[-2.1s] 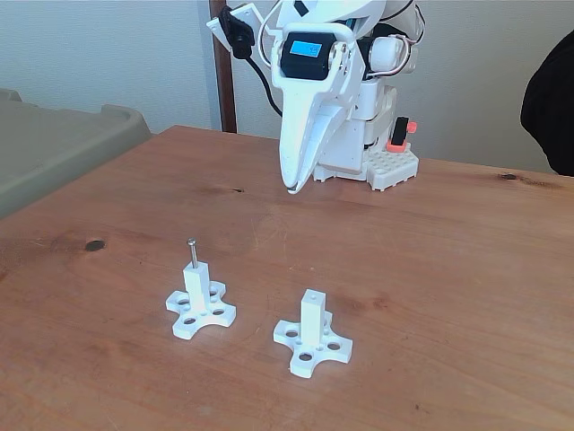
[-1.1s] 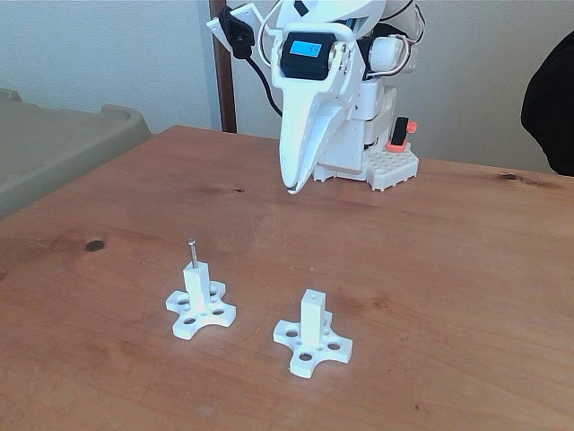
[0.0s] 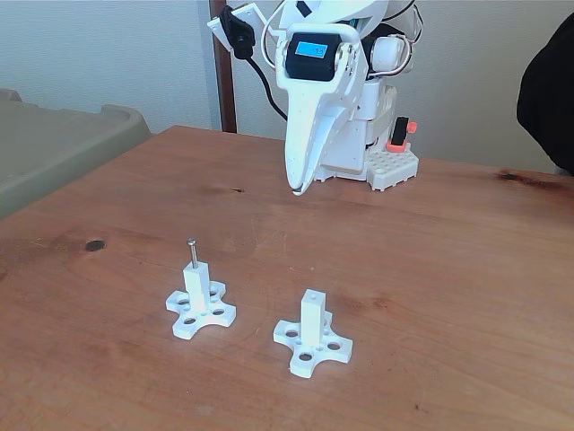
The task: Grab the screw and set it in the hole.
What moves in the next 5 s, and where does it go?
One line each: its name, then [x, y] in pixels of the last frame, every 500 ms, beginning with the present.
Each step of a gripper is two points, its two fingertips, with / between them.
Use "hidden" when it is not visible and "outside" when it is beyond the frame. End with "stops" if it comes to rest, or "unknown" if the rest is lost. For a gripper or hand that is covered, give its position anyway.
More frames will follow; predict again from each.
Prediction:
gripper: [298, 189]/[298, 189] [299, 189]/[299, 189] [288, 175]/[288, 175] [254, 155]/[254, 155] [217, 164]/[215, 164] [212, 185]/[197, 187] [207, 199]/[186, 203] [209, 221]/[188, 227] [202, 228]/[181, 235] [200, 240]/[179, 248] [198, 247]/[176, 255]

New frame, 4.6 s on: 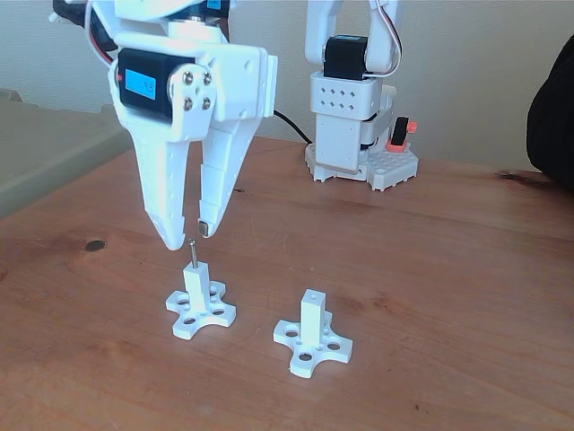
gripper: [201, 242]/[179, 249] [198, 247]/[176, 255] [196, 252]/[174, 260] [197, 255]/[176, 264] [192, 257]/[170, 265] [192, 259]/[170, 267] [190, 258]/[174, 264] [193, 259]/[183, 263] [194, 259]/[185, 262] [194, 260]/[191, 261] [192, 259]/[190, 260]

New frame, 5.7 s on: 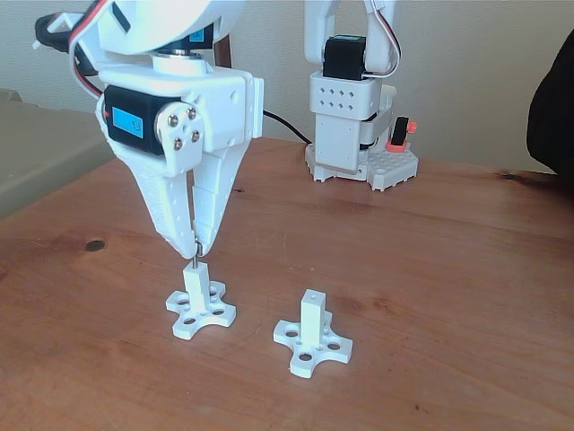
silver screw: [196, 254] [193, 256] [192, 256] [172, 246] [140, 229] [108, 213] [160, 216] [212, 219] [265, 222] [281, 237] [298, 252]
gripper: [189, 258]/[187, 259] [181, 265]/[179, 266] [173, 270]/[171, 271] [173, 270]/[171, 271] [173, 266]/[171, 267] [101, 209]/[98, 209] [142, 209]/[139, 209] [214, 200]/[212, 201] [261, 216]/[260, 216] [279, 241]/[277, 242] [305, 257]/[304, 257]

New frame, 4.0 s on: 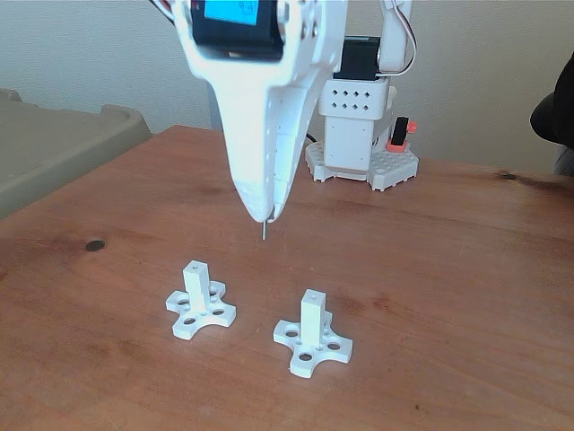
silver screw: [265, 222] [281, 237] [298, 252] [314, 266] [313, 272] [313, 277] [313, 283] stops
gripper: [261, 216]/[260, 216] [279, 241]/[277, 242] [305, 257]/[304, 257] [316, 267]/[315, 268] [316, 274]/[315, 275] [316, 278]/[315, 279] [317, 287]/[316, 288] [316, 294]/[315, 295] [316, 295]/[315, 296] [316, 296]/[314, 299] [316, 290]/[309, 300]

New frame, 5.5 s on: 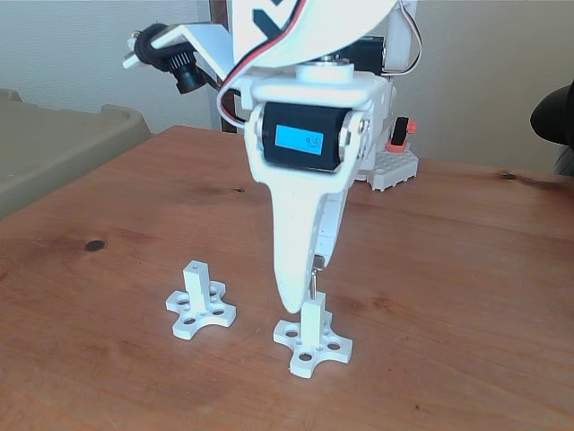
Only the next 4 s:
gripper: [319, 280]/[299, 309] [320, 258]/[281, 308] [282, 202]/[223, 224] [279, 158]/[279, 158] [300, 179]/[300, 179] [307, 196]/[307, 196] [308, 191]/[308, 191] stops

